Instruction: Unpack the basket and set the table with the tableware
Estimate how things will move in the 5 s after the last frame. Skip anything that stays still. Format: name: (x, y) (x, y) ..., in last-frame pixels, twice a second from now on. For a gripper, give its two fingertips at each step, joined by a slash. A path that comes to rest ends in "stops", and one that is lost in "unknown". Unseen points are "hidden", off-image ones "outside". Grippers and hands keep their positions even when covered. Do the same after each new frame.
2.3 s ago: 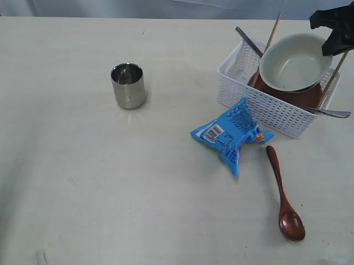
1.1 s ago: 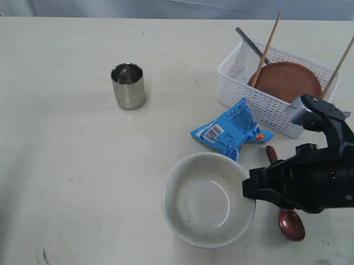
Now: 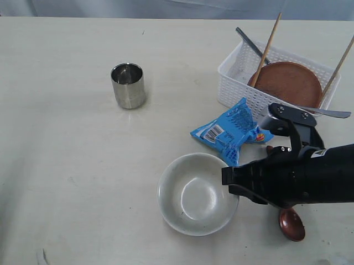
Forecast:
robot's right gripper: (229, 187)/(231, 187) (230, 185)/(232, 185) (230, 191)/(232, 191) (220, 182)/(236, 184) (212, 179)/(244, 184) (214, 165)/(234, 168) (335, 51)/(339, 51) outside (347, 104)/outside (339, 107)/outside (342, 102)/outside

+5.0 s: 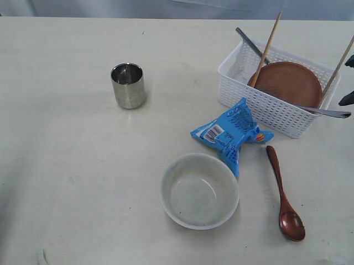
wooden chopstick: (337, 71) (337, 71) (337, 71) (334, 64) (334, 60) (337, 62) (340, 62) (342, 62) (242, 166) (184, 195) (185, 194)
metal fork: (305, 108) (305, 108) (305, 108) (301, 106) (290, 104) (279, 104) stops
robot's right gripper: (342, 102)/outside outside (338, 32)/outside (344, 36)/(349, 40) (349, 32)/(352, 33) outside outside outside (225, 88)/(229, 88) (174, 140)/(178, 141) (179, 136)/(182, 137)

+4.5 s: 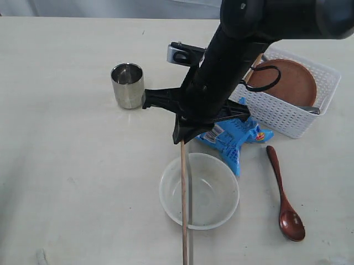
wooden chopstick: (184, 195) (185, 194) (185, 193) (184, 192) (183, 190) (183, 187) stops
robot's right gripper: (174, 140)/(178, 141) (179, 136)/(182, 137) (177, 141)/(181, 142) (176, 144)/(180, 144) (175, 140)/(178, 141) (169, 140)/(184, 142) (163, 133)/(191, 136) (170, 95)/(202, 98) (292, 13)/(320, 25) (271, 28)/(293, 43) (267, 16)/(284, 31)

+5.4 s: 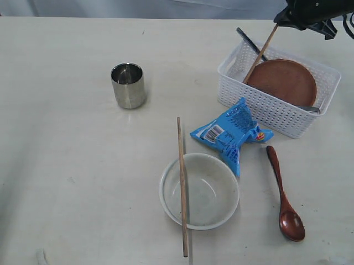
wooden chopstick: (263, 49) (281, 49) (299, 49) (318, 49) (244, 139) (225, 157) (205, 175) (197, 184) stops
robot's right gripper: (274, 21)/(277, 24) (282, 6)/(284, 8) outside outside (224, 54)/(228, 55) (185, 111)/(188, 111) (188, 120)/(191, 121) (188, 125)/(191, 125) (188, 126)/(191, 127) (182, 123)/(197, 125) (208, 68)/(224, 68)

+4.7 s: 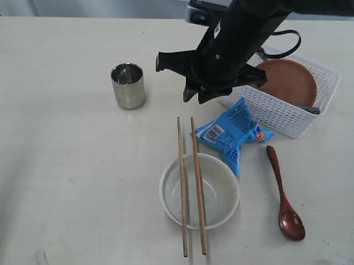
robot's right gripper: (183, 101)/(199, 103) (272, 44)/(289, 45) (342, 56)/outside (329, 70)/(338, 68) (322, 91)/(330, 89) (304, 97)/(314, 90) (308, 102)/(318, 95) (307, 106)/(316, 99) (305, 109)/(314, 103) (305, 110)/(312, 104) (306, 107)/(308, 106)

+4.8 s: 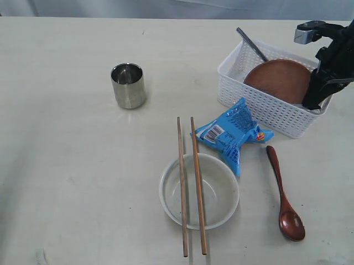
metal fork: (279, 103) (279, 99) (277, 87) (279, 78) (281, 76) (282, 76) (284, 76) (284, 76) (283, 76) (281, 76) (280, 76)
robot's left gripper: outside outside outside outside outside outside outside outside outside outside (196, 17)/(202, 39)
robot's right gripper: (306, 108)/(308, 106) (306, 107)/(307, 107) (309, 92)/(309, 92) (314, 75)/(315, 75) (317, 70)/(317, 69) (317, 70)/(317, 69) (319, 70)/(319, 70) (319, 70)/(319, 70) (319, 70)/(319, 70) (311, 68)/(312, 67) (311, 68)/(311, 67)

